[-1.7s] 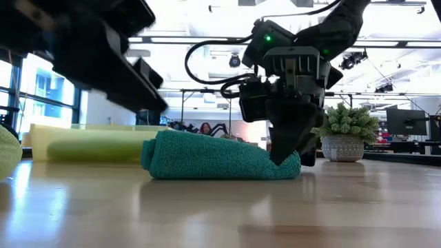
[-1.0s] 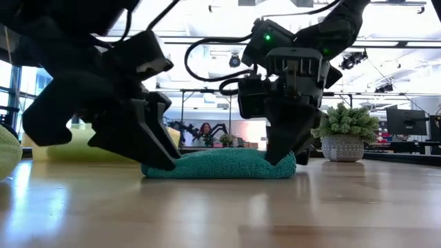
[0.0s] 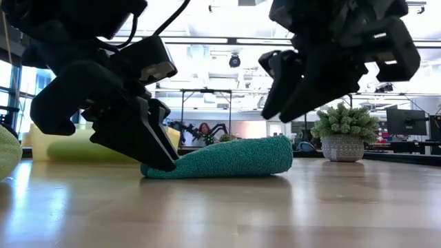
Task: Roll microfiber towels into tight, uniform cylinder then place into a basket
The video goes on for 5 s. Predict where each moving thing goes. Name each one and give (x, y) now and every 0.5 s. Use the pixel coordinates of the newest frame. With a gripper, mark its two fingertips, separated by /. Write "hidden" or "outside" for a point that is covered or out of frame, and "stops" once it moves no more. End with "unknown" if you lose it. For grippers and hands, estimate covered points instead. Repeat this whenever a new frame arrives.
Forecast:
teal microfiber towel: (220, 158) (218, 160) (215, 162) (212, 163) (212, 162) (212, 160) (212, 158) stops
left gripper: (172, 170)/(179, 159) (171, 168)/(178, 158) (170, 166)/(176, 156) (169, 163)/(175, 155) (168, 162)/(175, 152) (167, 162)/(176, 149) (165, 165)/(172, 156) (167, 167)/(172, 162) (169, 167)/(174, 162) (184, 140)/(188, 135) (198, 114)/(203, 108)
right gripper: (285, 122)/(265, 118) (277, 139)/(262, 130) (269, 156)/(258, 143) (261, 174)/(255, 156) (258, 169)/(270, 159) (255, 164)/(285, 161) (253, 148)/(278, 147) (258, 120)/(249, 119) (254, 156)/(238, 143) (246, 162)/(239, 151) (238, 167)/(240, 158)

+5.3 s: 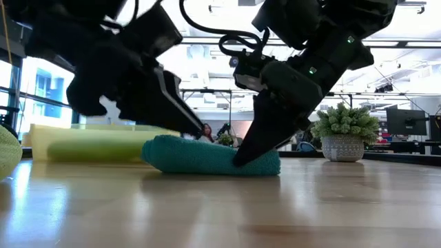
teal microfiber towel: (210, 156) (208, 160) (194, 142) (172, 113) (149, 98) (125, 131) (123, 141) hidden hidden hidden hidden
left gripper: (198, 136)/(203, 128) (203, 168)/(204, 152) (192, 147)/(192, 138) (170, 114)/(171, 107) (148, 95)/(150, 90) (126, 130)/(130, 126) (123, 142)/(129, 138) (125, 138)/(132, 135) (128, 135)/(134, 132) (158, 99)/(163, 94) outside
right gripper: (236, 165)/(239, 157) (232, 166)/(236, 157) (251, 151)/(252, 144) (275, 130)/(274, 126) (293, 114)/(290, 111) (288, 116)/(285, 113) (287, 116)/(283, 112) (286, 116)/(283, 112) (286, 116)/(283, 112) (294, 107)/(290, 104) (294, 95)/(289, 92)

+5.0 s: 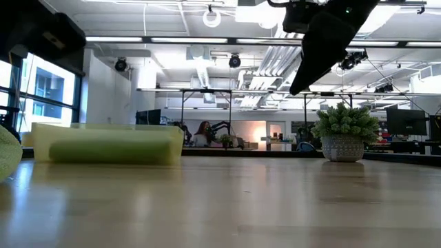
lime green microfiber towel: (3, 154) (5, 156) (71, 162) (191, 164) (217, 161) (237, 162) (259, 162) (262, 161) (262, 161) (262, 160) (260, 156)
left gripper: outside outside outside (178, 119)/(192, 111) (163, 96)/(169, 92) (132, 112)/(138, 110) (126, 111)/(135, 112) (103, 110)/(120, 116) (73, 116)/(94, 120) (57, 114)/(83, 118) (89, 107)/(109, 110)
right gripper: (294, 95)/(289, 92) (295, 92)/(291, 88) (292, 86)/(288, 82) (278, 76)/(273, 69) (240, 92)/(234, 81) (249, 135)/(243, 126) (271, 139)/(266, 133) (255, 130)/(250, 122) (245, 188)/(239, 178) (242, 179)/(236, 172) (240, 124)/(236, 119)

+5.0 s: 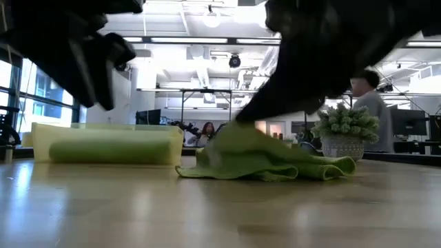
lime green microfiber towel: (260, 156) (252, 114) (234, 111) (229, 110) (226, 109) (207, 93) (210, 85) (213, 77) (213, 82) (213, 90) (192, 103)
left gripper: (89, 107)/(109, 110) (192, 44)/(198, 39) (188, 93)/(189, 85) (141, 159)/(147, 143) (141, 158)/(143, 151) (134, 61)/(138, 55) outside outside outside (94, 19)/(100, 16) (110, 37)/(119, 32)
right gripper: (240, 124)/(236, 119) (254, 10)/(249, 4) outside outside outside outside outside outside outside (354, 21)/(348, 15) (315, 23)/(311, 17)

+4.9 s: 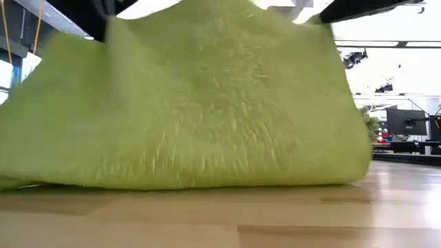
lime green microfiber towel: (191, 105) (198, 95) (196, 93) (217, 127) (212, 151) (209, 165) (208, 165) (208, 165) (206, 167) stops
left gripper: (101, 42)/(110, 37) (148, 14)/(153, 11) (122, 19)/(127, 16) (0, 86)/(0, 83) (79, 120)/(83, 116) (128, 140)/(134, 136) (133, 141)/(138, 137) (137, 142)/(142, 138) (138, 142)/(143, 138) (133, 143)/(138, 140) (111, 144)/(120, 141)
right gripper: (324, 23)/(320, 16) (280, 24)/(277, 20) (303, 22)/(300, 19) outside outside (316, 127)/(311, 123) (314, 131)/(308, 126) (311, 134)/(306, 130) (320, 154)/(312, 147) (324, 168)/(314, 163) (323, 169)/(313, 165)

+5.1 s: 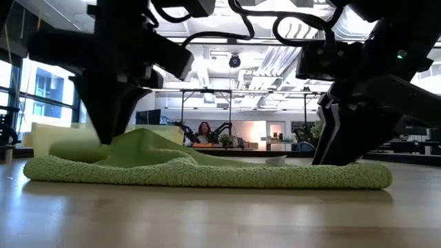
lime green microfiber towel: (205, 168) (205, 168) (205, 170) (205, 170) (203, 171) (199, 172) (195, 174) (190, 175) (194, 176) (221, 181) (227, 183)
left gripper: (105, 145)/(116, 141) (89, 144)/(103, 140) (97, 145)/(112, 141) (66, 155)/(89, 153) (0, 161)/(37, 161) (23, 162)/(52, 161) (46, 162)/(68, 161) (70, 163)/(84, 161) (96, 165)/(108, 163) (163, 164)/(169, 161) (153, 127)/(158, 125)
right gripper: (322, 169)/(313, 165) (321, 169)/(312, 165) (321, 169)/(312, 165) (321, 169)/(313, 165) (321, 169)/(316, 165) (315, 161)/(309, 155) (309, 152)/(303, 146) (303, 143)/(297, 137) (321, 166)/(311, 162) (362, 176)/(344, 172) (356, 176)/(338, 172)

